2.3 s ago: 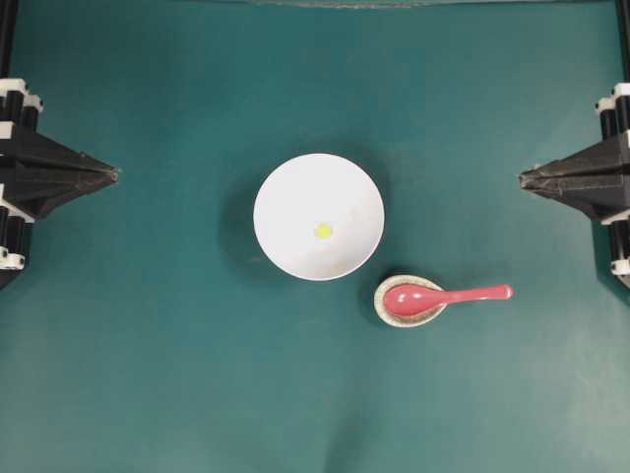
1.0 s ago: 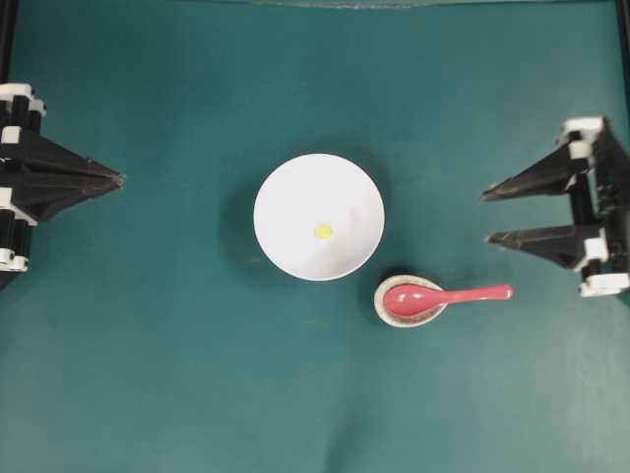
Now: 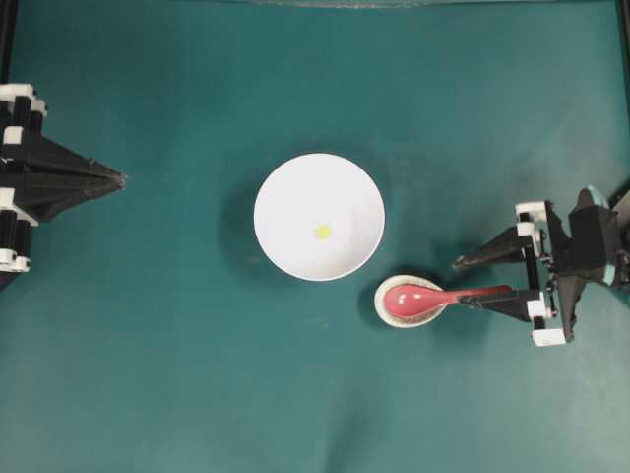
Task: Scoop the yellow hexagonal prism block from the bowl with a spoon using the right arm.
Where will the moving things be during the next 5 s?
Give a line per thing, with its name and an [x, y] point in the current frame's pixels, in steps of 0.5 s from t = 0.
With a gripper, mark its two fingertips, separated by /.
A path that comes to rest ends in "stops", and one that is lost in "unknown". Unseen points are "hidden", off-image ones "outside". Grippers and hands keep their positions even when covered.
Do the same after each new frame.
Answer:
red spoon: [443, 298] [443, 298] [443, 298] [439, 293] [433, 285] [427, 277] [413, 260] [396, 241] [380, 222] [376, 219] [372, 220]
robot's right gripper: [468, 310]/[462, 253] [469, 315]/[463, 259] [469, 321]/[463, 265] [467, 323]/[460, 269] [462, 313]/[457, 280] [457, 295]/[454, 260] [415, 249]/[415, 213] [398, 230]/[400, 197] [392, 230]/[398, 199] [384, 226]/[391, 194] [380, 227]/[388, 196]

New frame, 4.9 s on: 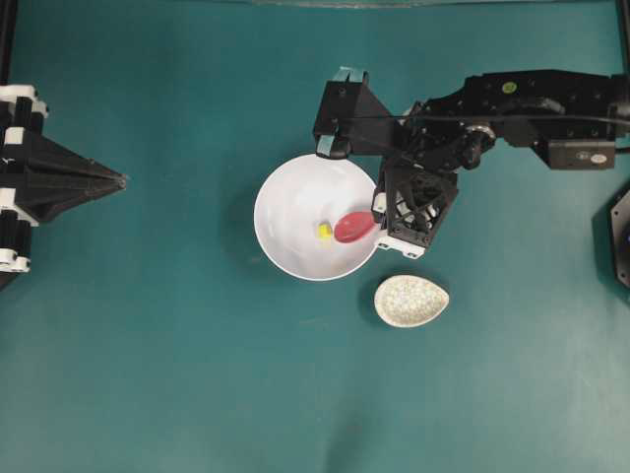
red spoon: [373, 220] [365, 219] [350, 216] [334, 212] [322, 206] [321, 205] [320, 204] [320, 196] [327, 180] [340, 168] [344, 169]
yellow hexagonal block: [323, 232] [320, 231] [306, 226] [287, 219] [275, 211] [275, 209] [275, 207] [276, 197] [286, 179] [301, 166] [303, 168]
robot's right gripper: [382, 227]/[389, 196] [370, 228]/[378, 198] [352, 224]/[359, 194] [331, 216]/[339, 186] [320, 212]/[329, 182] [315, 209]/[323, 179] [321, 211]/[329, 181] [327, 209]/[335, 178] [344, 193]/[351, 159] [368, 183]/[373, 147] [371, 187]/[376, 150]

